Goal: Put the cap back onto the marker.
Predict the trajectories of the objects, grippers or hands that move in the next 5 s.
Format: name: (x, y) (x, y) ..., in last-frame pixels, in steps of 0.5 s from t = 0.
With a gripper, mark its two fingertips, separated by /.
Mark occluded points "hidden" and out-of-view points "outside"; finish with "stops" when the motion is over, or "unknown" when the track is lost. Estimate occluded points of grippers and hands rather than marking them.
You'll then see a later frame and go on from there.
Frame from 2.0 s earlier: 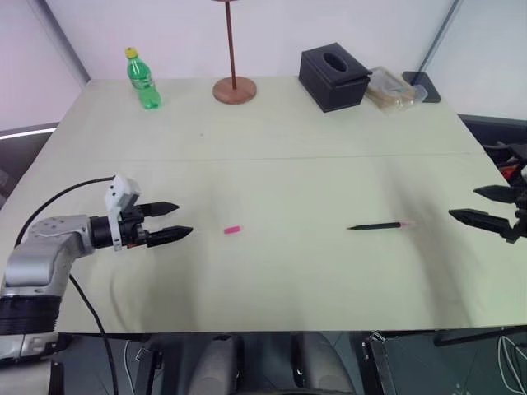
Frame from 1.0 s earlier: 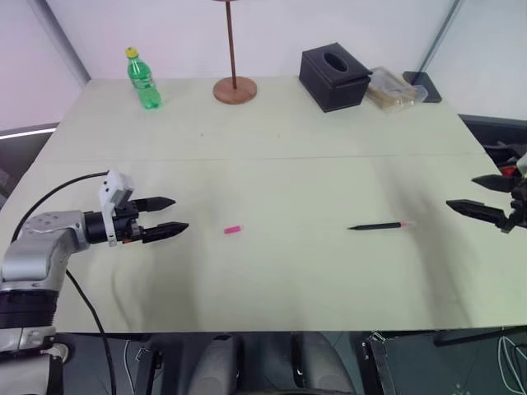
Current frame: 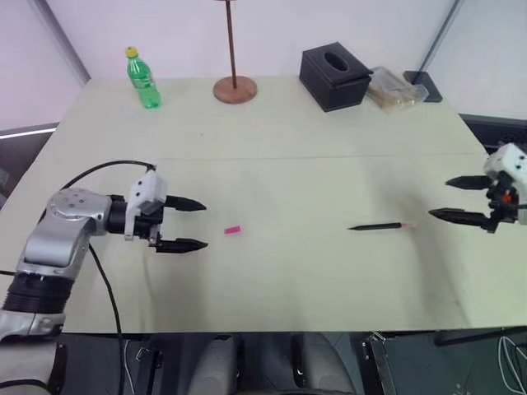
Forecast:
black marker: (380, 225) (380, 225) (381, 226) (382, 226) (382, 226) (379, 225) (376, 224) (379, 223) (382, 220) (383, 203) (378, 195)
left gripper: (207, 208)/(208, 244) (200, 216)/(199, 253) (191, 218)/(191, 254) (191, 217)/(192, 254) (190, 216)/(193, 253) (191, 214)/(194, 250) (191, 215)/(194, 251) (190, 217)/(194, 253) (191, 213)/(196, 248) (199, 206)/(205, 238) (226, 211)/(230, 242)
right gripper: (445, 183)/(428, 211) (398, 206)/(388, 236) (384, 213)/(378, 238) (384, 220)/(381, 233) (383, 222)/(380, 231) (380, 211)/(372, 235) (364, 208)/(356, 231) (360, 216)/(358, 222) (363, 213)/(361, 219) (361, 197)/(361, 203) (352, 190)/(352, 196)

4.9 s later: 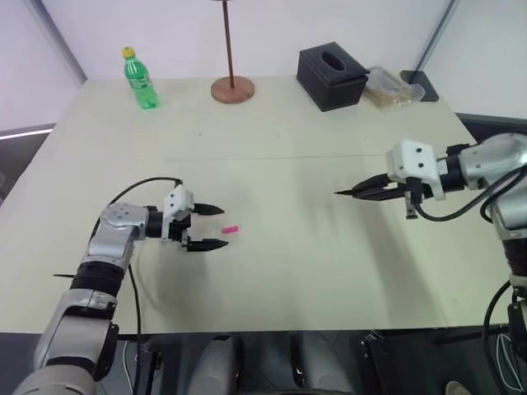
black marker: (377, 195) (380, 193) (384, 192) (389, 178) (366, 175) (349, 174) (345, 177) stops
pink marker cap: (231, 230) (233, 229) (234, 227) (242, 199) (268, 179) (287, 179) (294, 174) (289, 175) (289, 177) (296, 175) (300, 178)
left gripper: (225, 211)/(229, 243) (230, 211)/(236, 241) (235, 221)/(237, 233) (243, 196)/(244, 203) (269, 176)/(270, 184) (288, 174)/(289, 183) (296, 170)/(296, 179) (290, 172)/(291, 180) (291, 174)/(291, 181) (298, 172)/(298, 180) (301, 175)/(301, 183)
right gripper: (352, 190)/(352, 197) (354, 188)/(354, 195) (358, 186)/(358, 194) (362, 173)/(362, 180) (339, 170)/(339, 178) (322, 170)/(322, 176) (318, 172)/(318, 179) stops

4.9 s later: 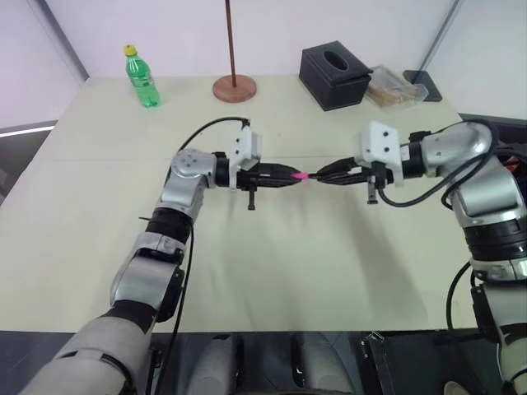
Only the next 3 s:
black marker: (343, 178) (343, 190) (343, 188) (343, 187) (342, 186) (378, 196) (414, 207)
pink marker cap: (300, 175) (300, 189) (300, 188) (301, 186) (301, 186) (346, 185) (391, 184)
left gripper: (301, 172)/(301, 180) (301, 186)/(301, 193) (305, 184)/(305, 193) (308, 181)/(308, 193) (319, 176)/(319, 201) (275, 172)/(282, 189) (231, 168)/(246, 178)
right gripper: (316, 173)/(316, 180) (315, 186)/(315, 193) (315, 184)/(315, 192) (315, 182)/(315, 190) (313, 182)/(313, 189) (356, 187)/(355, 193) (399, 192)/(396, 196)

